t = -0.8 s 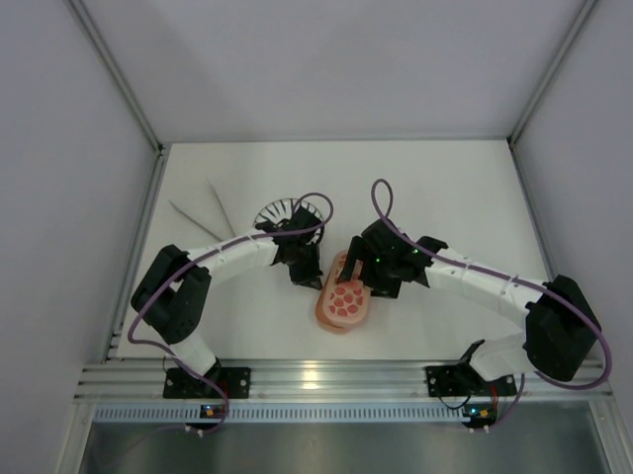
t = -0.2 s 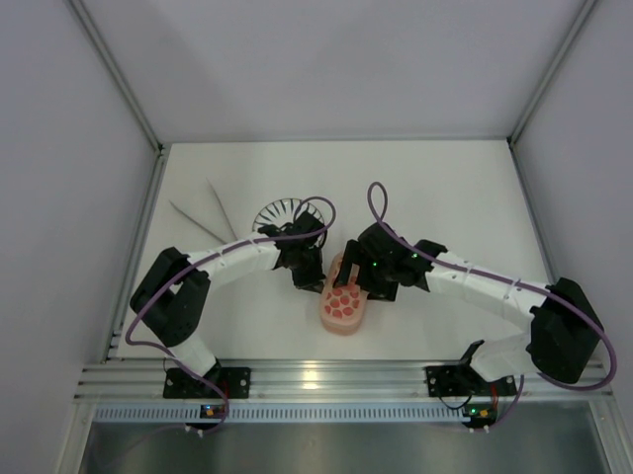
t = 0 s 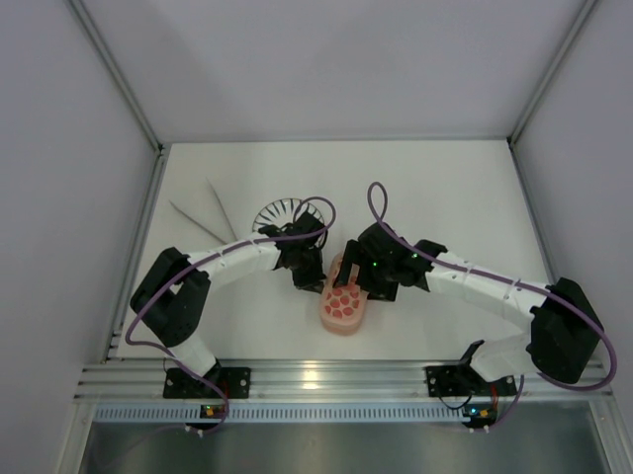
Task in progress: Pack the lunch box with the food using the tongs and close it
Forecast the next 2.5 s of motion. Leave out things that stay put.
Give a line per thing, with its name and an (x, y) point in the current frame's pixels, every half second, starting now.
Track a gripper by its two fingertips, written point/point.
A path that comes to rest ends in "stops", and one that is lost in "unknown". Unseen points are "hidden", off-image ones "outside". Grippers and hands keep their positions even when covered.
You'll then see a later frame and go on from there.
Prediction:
pink strawberry-patterned lid: (345, 291) (349, 291) (358, 291) (370, 291) (375, 291) (375, 291)
pink lunch box: (344, 294) (349, 294) (357, 295) (368, 296) stops
robot's left gripper: (324, 292)/(324, 292) (326, 293)/(326, 293) (336, 292)/(336, 292) (348, 290)/(348, 290) (338, 281)/(339, 281) (303, 189)/(336, 180)
robot's right gripper: (335, 285)/(367, 296) (343, 280)/(375, 292) (353, 279)/(387, 291) (367, 257)/(400, 270) (366, 248)/(400, 260) (386, 185)/(421, 199)

